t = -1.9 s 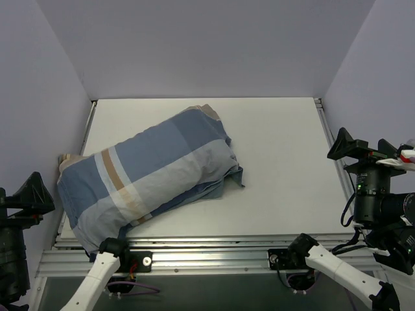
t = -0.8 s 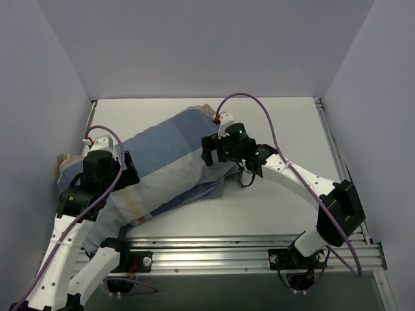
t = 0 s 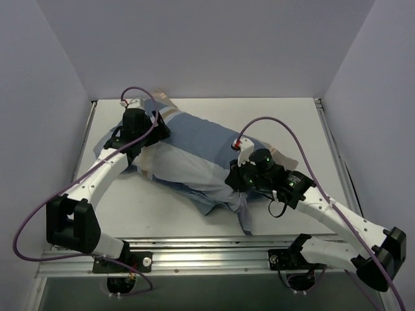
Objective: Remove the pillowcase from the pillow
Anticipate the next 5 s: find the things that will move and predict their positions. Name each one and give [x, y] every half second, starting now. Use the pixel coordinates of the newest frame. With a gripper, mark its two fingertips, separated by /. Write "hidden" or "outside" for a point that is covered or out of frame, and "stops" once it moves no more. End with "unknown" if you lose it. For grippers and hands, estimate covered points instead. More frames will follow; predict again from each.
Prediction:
blue and tan striped pillowcase: [191, 154] [196, 159] [201, 170] [192, 173] [195, 172] [200, 172] [201, 172] [202, 171] [221, 146] [212, 156] [200, 168]
robot's left gripper: [150, 137]/[169, 130] [144, 148]/[162, 140] [157, 159]/[174, 150] [144, 137]/[163, 130] [160, 166]/[178, 161] [174, 177]/[192, 173] [160, 157]/[180, 152] [166, 170]/[183, 164] [184, 162]/[201, 155] [175, 176]/[192, 168] [150, 176]/[168, 169]
robot's right gripper: [225, 181]/[227, 180] [216, 165]/[233, 155] [204, 170]/[220, 162] [211, 159]/[231, 151] [222, 154]/[240, 155] [219, 137]/[236, 138] [235, 134]/[251, 138] [216, 149]/[224, 151] [219, 118]/[221, 118] [197, 151]/[203, 147] [216, 152]/[236, 144]

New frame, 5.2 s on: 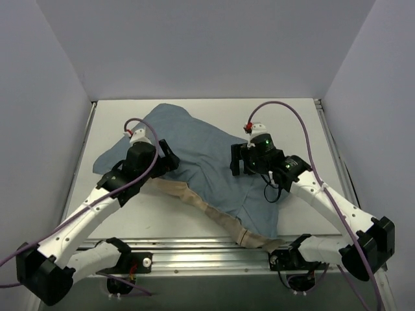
blue and tan striped pillowcase: [198, 168] [180, 159] [168, 154] [167, 154] stops
robot's left gripper: [158, 164]/[177, 157] [139, 163]/[154, 151] [171, 147]/[191, 149] [161, 153]/[182, 152] [147, 155]/[167, 149] [145, 158]/[163, 149] stops
robot's right gripper: [231, 165]/[252, 161] [204, 152]/[220, 149] [220, 136]/[239, 134] [223, 167]/[236, 162] [221, 166]/[227, 164] [234, 166]/[236, 166] [237, 167]/[244, 167] [210, 159]/[222, 156] [212, 162]/[222, 158] [209, 165]/[221, 159] [204, 161]/[218, 154]

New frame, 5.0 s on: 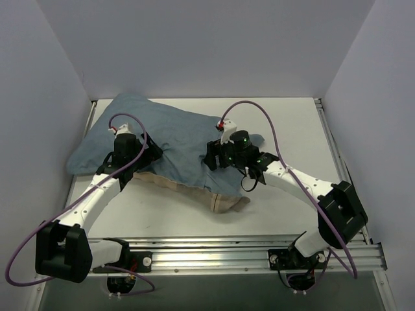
blue and tan striped pillowcase: [165, 153] [165, 153] [165, 153] [165, 153] [165, 153] [170, 153] [170, 153] [183, 154] [181, 155] [176, 155] [172, 153]
white pillow: hidden hidden hidden hidden hidden [165, 146] [165, 146] [178, 146] [175, 146] [167, 144] [160, 140]
robot's left gripper: [144, 160]/[161, 151] [144, 161]/[161, 151] [144, 161]/[161, 151] [145, 161]/[161, 151] [144, 161]/[160, 151] [142, 163]/[159, 153] [142, 164]/[159, 154] [143, 166]/[160, 156] [178, 145]/[199, 147] [174, 145]/[195, 144] [167, 141]/[185, 135]
robot's right gripper: [204, 161]/[218, 154] [216, 158]/[225, 155] [211, 160]/[220, 156] [216, 158]/[218, 157] [240, 159]/[242, 159] [258, 166]/[264, 167] [222, 153]/[234, 152] [258, 175]/[266, 179] [236, 159]/[249, 160] [203, 182]/[215, 179] [194, 213]/[204, 205]

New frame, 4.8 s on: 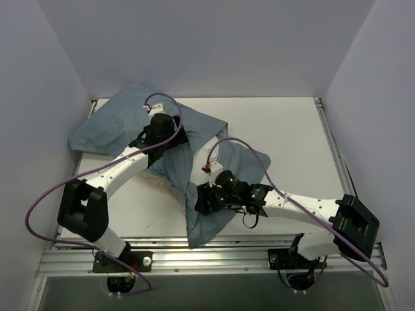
robot's left gripper: [166, 141]/[185, 135] [167, 140]/[188, 138] [192, 149]/[212, 161] [193, 156]/[211, 169] [199, 162]/[199, 162] [187, 166]/[187, 166] [188, 165]/[188, 165] [204, 150]/[204, 150] [207, 146]/[207, 146] [204, 147]/[204, 147] [203, 152]/[203, 152]
robot's right gripper: [196, 209]/[206, 203] [215, 177]/[231, 172] [221, 158]/[237, 158] [215, 156]/[229, 156] [240, 165]/[242, 165] [240, 160]/[242, 160] [236, 160]/[238, 160] [232, 156]/[244, 157] [209, 175]/[221, 173] [213, 174]/[226, 170] [217, 149]/[237, 150]

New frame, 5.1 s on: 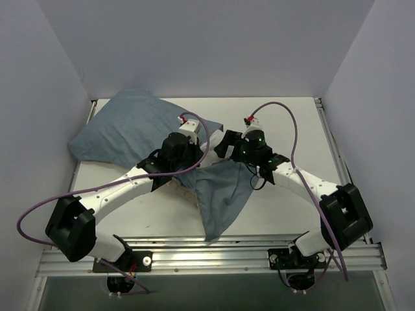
white pillow: [161, 137] [157, 137] [154, 137] [152, 136] [152, 136] [155, 134] [157, 135] [159, 139] stops
robot's left gripper: [203, 153]/[203, 153] [199, 157]/[199, 157] [198, 152]/[214, 164] [195, 162]/[206, 177] [197, 170]/[201, 176] [207, 188]/[207, 188] [207, 197]/[207, 197] [190, 206]/[190, 207] [193, 201]/[193, 201] stops
robot's right gripper: [215, 149]/[235, 152] [207, 153]/[213, 152] [203, 147]/[204, 147] [205, 143]/[207, 142] [207, 142]/[209, 142] [217, 128]/[219, 128] [223, 110]/[225, 110] [246, 80]/[248, 81] [221, 150]/[237, 155] [203, 167]/[219, 171] [198, 173]/[214, 177]

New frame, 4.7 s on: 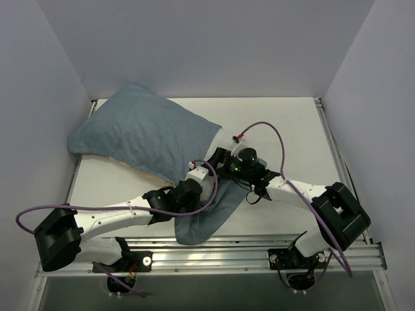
blue and tan striped pillowcase: [167, 154] [166, 154] [166, 154] [165, 154] [161, 145] [169, 146] [174, 147] [174, 147] [172, 145] [172, 151] [173, 157]
white pillow: [160, 140] [160, 140] [160, 140] [160, 140] [162, 133] [175, 138] [184, 145] [187, 147] [187, 146] [201, 149] [208, 160]
robot's left gripper: [196, 200]/[196, 200] [196, 200]/[196, 200] [194, 199]/[195, 199] [194, 198]/[194, 198] [191, 194]/[191, 194] [179, 178]/[179, 178] [179, 170]/[197, 172] [195, 155]/[214, 163] [206, 152]/[206, 152] [167, 122]/[167, 122] [165, 127]/[165, 127]
robot's right gripper: [199, 168]/[215, 172] [196, 175]/[211, 178] [197, 181]/[213, 180] [196, 181]/[199, 181] [202, 149]/[205, 149] [215, 151]/[217, 150] [229, 188]/[231, 188] [223, 186]/[226, 186] [222, 184]/[224, 184] [239, 169]/[241, 168] [243, 183]/[245, 182]

